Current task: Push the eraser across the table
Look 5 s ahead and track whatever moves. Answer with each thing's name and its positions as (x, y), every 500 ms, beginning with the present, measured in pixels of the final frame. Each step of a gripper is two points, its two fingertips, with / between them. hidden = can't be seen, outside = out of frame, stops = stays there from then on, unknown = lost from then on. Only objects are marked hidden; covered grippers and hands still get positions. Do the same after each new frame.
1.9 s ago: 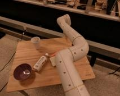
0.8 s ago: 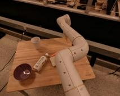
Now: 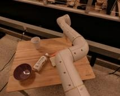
robot's right gripper: (67, 43)/(75, 42) (67, 43)/(75, 42) (67, 43)/(75, 42) (67, 43)/(75, 42) (67, 43)/(75, 42) (68, 43)/(76, 42) (68, 44)/(75, 43) (67, 44)/(75, 44) (67, 46)/(75, 45) (67, 46)/(74, 45) (67, 46)/(74, 46)

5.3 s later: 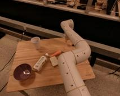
black eraser: (76, 45) (76, 45) (76, 45) (76, 45) (77, 43) (77, 43) (77, 43) (77, 43) (79, 43) hidden hidden
robot's right gripper: (66, 45)/(73, 45) (69, 44)/(70, 44) (70, 46)/(71, 46) (73, 45)/(74, 45) (82, 44)/(83, 44) (83, 43)/(83, 43) (77, 42)/(77, 42) (73, 44)/(73, 44) (74, 45)/(75, 45) (78, 43)/(79, 43) (81, 40)/(81, 40)

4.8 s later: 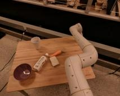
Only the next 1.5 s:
robot's right gripper: (80, 41)/(81, 41) (79, 40)/(80, 40) (76, 40)/(82, 40) (74, 39)/(84, 40)

